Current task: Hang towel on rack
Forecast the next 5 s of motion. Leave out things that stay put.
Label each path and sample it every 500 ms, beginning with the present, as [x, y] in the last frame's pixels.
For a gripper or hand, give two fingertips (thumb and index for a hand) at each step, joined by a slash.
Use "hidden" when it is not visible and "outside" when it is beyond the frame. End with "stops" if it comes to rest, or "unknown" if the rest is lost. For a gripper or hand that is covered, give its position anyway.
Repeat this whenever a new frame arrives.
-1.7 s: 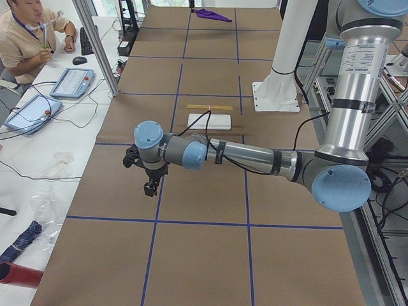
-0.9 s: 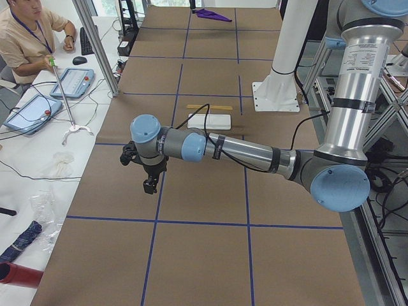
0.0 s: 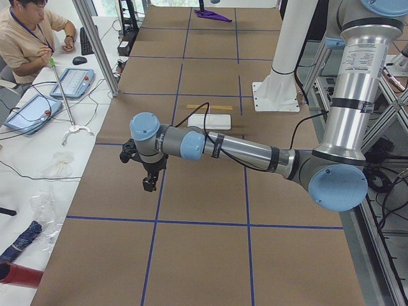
purple towel: [211, 15] [211, 15] [211, 15] [211, 15] [212, 15] [204, 18] [187, 27] [177, 44] [183, 59] [190, 72] [196, 78]
hand on the left: [47, 50]/[51, 52] [51, 49]/[55, 51] [55, 49]/[59, 51] [57, 49]/[62, 51] [56, 49]/[61, 51] [56, 47]/[61, 50] [54, 46]/[60, 48] [53, 47]/[58, 49] [53, 47]/[58, 50] [52, 46]/[58, 48] [50, 41]/[56, 41]
hand on the right: [65, 46]/[67, 50] [61, 44]/[63, 49] [56, 43]/[59, 48] [53, 42]/[56, 47] [53, 43]/[55, 48] [52, 42]/[54, 47] [51, 39]/[56, 43] [51, 36]/[61, 36] [49, 33]/[55, 28] [48, 34]/[53, 31] [49, 36]/[54, 39]
robot's left gripper: [154, 189]/[163, 170] [153, 187]/[163, 168] [154, 185]/[163, 165] [154, 184]/[164, 164] [154, 183]/[163, 163] [154, 179]/[164, 159] [148, 177]/[161, 159] [149, 147]/[155, 128] [167, 115]/[166, 97] [181, 98]/[178, 81] [184, 81]/[178, 66]
robot's right gripper: [203, 13]/[202, 7] [207, 14]/[207, 8] [212, 14]/[212, 9] [214, 14]/[214, 9] [215, 12]/[215, 12] [203, 6]/[203, 6] [183, 11]/[183, 11] [177, 27]/[177, 27] [182, 42]/[182, 42] [186, 51]/[186, 51] [194, 54]/[194, 54]

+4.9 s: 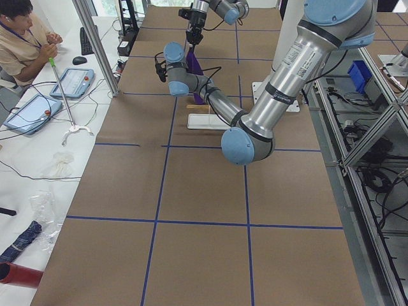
purple towel: [196, 78] [197, 80] [199, 81] [200, 83] [200, 83] [200, 84] [201, 90] [203, 101] [204, 112] stops
hand on the left: [51, 44]/[57, 45] [48, 32]/[54, 32] [45, 20]/[50, 18] [43, 10]/[48, 7] [44, 11]/[49, 9] [45, 13]/[49, 10] [44, 13]/[48, 10] [41, 11]/[46, 9] [38, 10]/[43, 8] [35, 12]/[40, 11] [33, 12]/[38, 12]
hand on the right: [49, 38]/[55, 42] [49, 33]/[52, 33] [49, 29]/[49, 24] [49, 26]/[47, 16] [49, 26]/[48, 17] [50, 27]/[48, 18] [49, 25]/[47, 17] [47, 22]/[46, 14] [46, 20]/[44, 12] [44, 19]/[41, 13] [43, 20]/[39, 14]
robot's left gripper: [184, 84]/[178, 68] [187, 78]/[179, 63] [193, 71]/[185, 58] [195, 69]/[188, 56] [199, 69]/[193, 57] [198, 65]/[198, 63] [198, 64]/[198, 63] [204, 69]/[204, 69] [200, 94]/[200, 94] [199, 115]/[199, 115] [190, 135]/[194, 122]
robot's right gripper: [191, 53]/[191, 53] [199, 56]/[199, 56] [200, 57]/[200, 57] [201, 56]/[201, 56] [201, 56]/[201, 56] [201, 56]/[201, 56] [203, 54]/[203, 53] [206, 34]/[205, 34] [200, 29]/[201, 28] [197, 29]/[199, 27] [195, 27]/[198, 25]

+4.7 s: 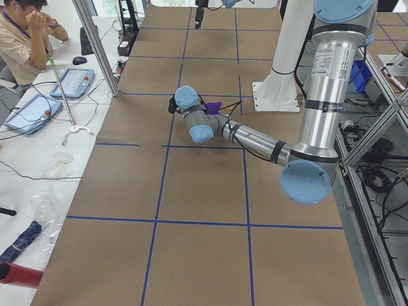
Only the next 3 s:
hand on the left: [34, 12]/[39, 12] [32, 12]/[38, 12] [31, 12]/[36, 12] [29, 12]/[34, 11] [24, 13]/[30, 11] [20, 14]/[25, 11] [17, 14]/[22, 11]
robot's left gripper: [197, 122]/[199, 117] [179, 148]/[185, 132] [161, 181]/[171, 164] [157, 207]/[166, 187] [161, 201]/[167, 180] [160, 204]/[165, 183] [158, 205]/[164, 184]
robot's right gripper: [197, 28]/[199, 27] [194, 25]/[197, 22] [193, 13]/[195, 8] [201, 9]/[201, 3] stops

